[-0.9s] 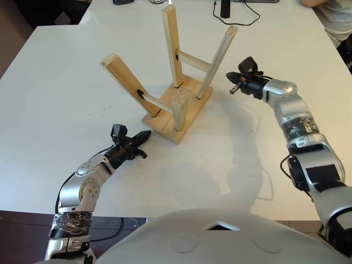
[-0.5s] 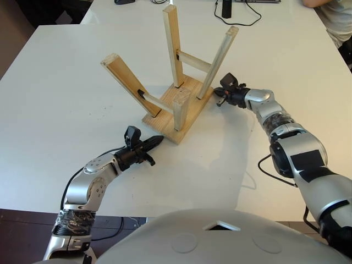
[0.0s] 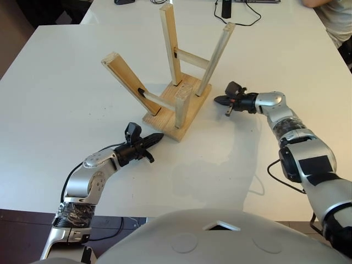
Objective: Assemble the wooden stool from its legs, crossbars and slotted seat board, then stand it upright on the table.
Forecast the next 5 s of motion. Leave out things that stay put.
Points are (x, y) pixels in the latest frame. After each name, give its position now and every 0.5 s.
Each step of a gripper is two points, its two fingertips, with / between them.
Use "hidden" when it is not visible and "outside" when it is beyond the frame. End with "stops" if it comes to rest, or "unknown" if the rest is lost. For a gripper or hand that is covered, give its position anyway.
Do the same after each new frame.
wooden stool: (172, 84) (171, 85) (180, 83) (180, 83) (190, 85) (197, 95) (199, 98) (204, 100) (205, 100) (206, 100) (206, 97)
left gripper: (163, 133)/(163, 135) (161, 135)/(161, 137) (153, 125)/(154, 127) (151, 123)/(152, 125) (157, 129)/(158, 131) (156, 131)/(156, 133) (153, 140)/(154, 142) (151, 115)/(152, 117) (148, 127)/(152, 133) (150, 130)/(156, 141) (158, 122)/(164, 134)
right gripper: (215, 98)/(214, 100) (224, 40)/(223, 45) (229, 62)/(228, 67) (225, 96)/(224, 97) (230, 106)/(229, 108) (235, 134)/(235, 136) (247, 139)/(246, 142) (255, 122)/(254, 124) (250, 127)/(248, 135) (248, 127)/(244, 140) (246, 120)/(240, 135)

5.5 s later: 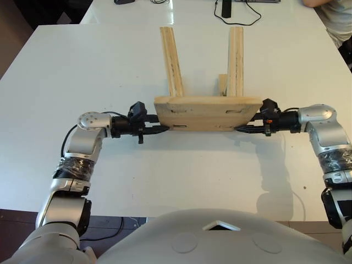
wooden stool: (206, 92) (209, 59) (203, 42) (200, 35) stops
left gripper: (165, 118)/(169, 128) (151, 72)/(158, 76) (153, 39)/(154, 35) (152, 25)/(152, 16) (103, 32)/(117, 22) (75, 44)/(99, 36) (84, 57)/(107, 51) (92, 68)/(114, 64) (101, 75)/(120, 68) (92, 78)/(111, 68) (91, 76)/(112, 65)
right gripper: (243, 117)/(234, 128) (251, 90)/(242, 95) (251, 41)/(249, 35) (252, 20)/(254, 10) (292, 22)/(278, 13) (309, 36)/(285, 28) (296, 56)/(272, 50) (286, 71)/(261, 66) (286, 63)/(262, 61) (280, 45)/(256, 45) (276, 44)/(252, 44)

